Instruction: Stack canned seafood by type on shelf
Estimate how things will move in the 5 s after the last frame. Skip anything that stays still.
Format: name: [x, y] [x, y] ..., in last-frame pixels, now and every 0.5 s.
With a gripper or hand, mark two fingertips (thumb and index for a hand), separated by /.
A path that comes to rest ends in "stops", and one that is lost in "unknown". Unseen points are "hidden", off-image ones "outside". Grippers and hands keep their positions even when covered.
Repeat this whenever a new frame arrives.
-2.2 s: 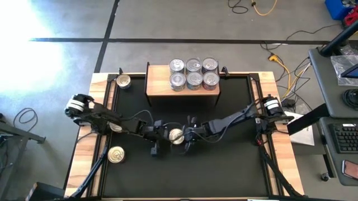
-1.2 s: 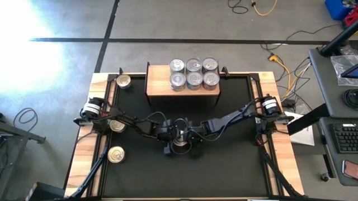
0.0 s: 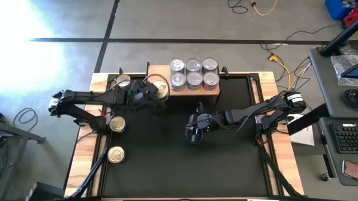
short gold-lid can: [159, 89] [156, 82] [159, 84] [160, 84] [161, 83] [161, 83] [161, 83] [159, 78] [158, 72] stops
left gripper: [161, 84]/[161, 98] [156, 77]/[160, 89] [157, 78]/[162, 91] [156, 82]/[161, 94] [156, 86]/[159, 98] [156, 87]/[158, 99] [156, 83]/[160, 94] [155, 74]/[162, 86] [154, 67]/[162, 80] [145, 72]/[151, 87] [131, 74]/[138, 87]

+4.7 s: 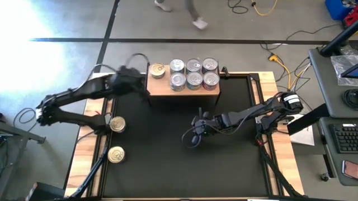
short gold-lid can: hidden [124, 82] [124, 82] [124, 82] [124, 85] [124, 94] [124, 103] [125, 109] [126, 108] [138, 118] [153, 128]
left gripper: [139, 77]/[144, 93] [125, 72]/[134, 84] [119, 76]/[132, 84] [119, 79]/[130, 87] [120, 81]/[130, 90] [122, 89]/[129, 100] [124, 97]/[128, 110] [126, 102]/[127, 116] [128, 102]/[128, 116] [142, 111]/[139, 125] [158, 122]/[152, 135]
right gripper: [192, 120]/[196, 132] [192, 120]/[196, 132] [196, 120]/[199, 132] [204, 114]/[207, 127] [205, 113]/[209, 126] stops
human hand: outside outside [119, 189]/[124, 194] [124, 188]/[134, 189] [123, 193]/[132, 195] outside outside outside outside outside outside

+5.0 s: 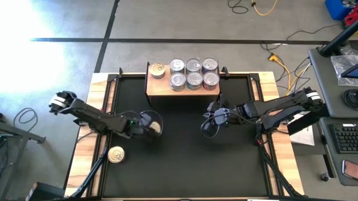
short gold-lid can: [153, 128] [153, 129] [178, 146] [189, 153] [191, 154] [191, 154] [193, 153] [193, 152] [190, 152] stops
left gripper: [158, 122]/[152, 135] [158, 123]/[151, 136] [159, 126]/[154, 140] [158, 126]/[154, 140] [172, 135]/[165, 149] [185, 141]/[179, 156] [191, 145]/[184, 160] stops
right gripper: [205, 112]/[209, 124] [205, 112]/[209, 124] [205, 112]/[209, 124] [202, 128]/[207, 139] [198, 142]/[204, 154] [196, 145]/[202, 157] [196, 145]/[202, 157] [196, 144]/[202, 157] [195, 144]/[201, 157] stops

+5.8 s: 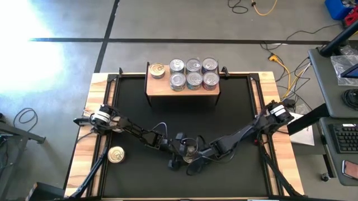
short gold-lid can: [191, 155] [193, 155] [196, 156] [190, 147] [183, 139] [166, 108] [158, 86] stops
left gripper: [195, 147]/[189, 161] [197, 148]/[191, 162] [200, 149]/[194, 162] [194, 140]/[188, 154] [187, 132]/[182, 146] [168, 101]/[166, 116] [158, 81]/[161, 94] [157, 77]/[161, 90] [156, 77]/[162, 91] [149, 74]/[156, 91] [140, 81]/[144, 99]
right gripper: [193, 147]/[200, 160] [195, 148]/[202, 160] [197, 149]/[204, 160] [198, 144]/[204, 156] [200, 140]/[205, 151] [182, 118]/[184, 125] [168, 89]/[169, 94] [160, 81]/[161, 86] [157, 81]/[158, 86] [157, 80]/[157, 85] [161, 75]/[162, 81]

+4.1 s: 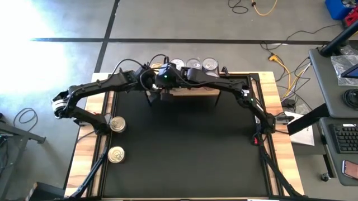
short gold-lid can: [117, 124] [117, 124] [117, 124] [117, 124] [117, 124] [117, 126] [129, 128] [138, 129] [142, 129] [147, 130] [169, 131]
left gripper: [156, 77]/[162, 91] [148, 74]/[154, 92] [138, 83]/[142, 100] [132, 95]/[134, 111] [126, 107]/[126, 121] [122, 117]/[119, 131] [132, 121]/[128, 134] [144, 122]/[138, 135] [146, 122]/[141, 135] [149, 122]/[145, 136] [165, 123]/[159, 136]
right gripper: [157, 80]/[157, 85] [157, 80]/[157, 85] [162, 74]/[163, 80] [171, 92]/[173, 99] [179, 109]/[182, 118] [187, 124]/[191, 135] [196, 119]/[200, 130] [209, 112]/[213, 123] [215, 114]/[218, 124] stops

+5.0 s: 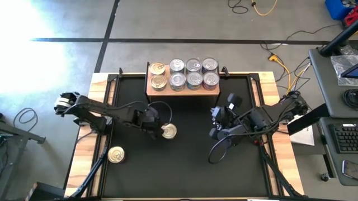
short gold-lid can: [169, 131] [169, 132] [169, 132] [170, 133] hidden hidden [176, 130] [176, 129] hidden hidden hidden
left gripper: [165, 123]/[159, 136] [169, 124]/[165, 137] [172, 124]/[167, 138] [173, 125]/[166, 139] [176, 125]/[170, 139] [178, 122]/[173, 136] [176, 122]/[169, 136] [178, 122]/[171, 137] [178, 123]/[173, 137] [175, 127]/[169, 141] [170, 128]/[163, 142]

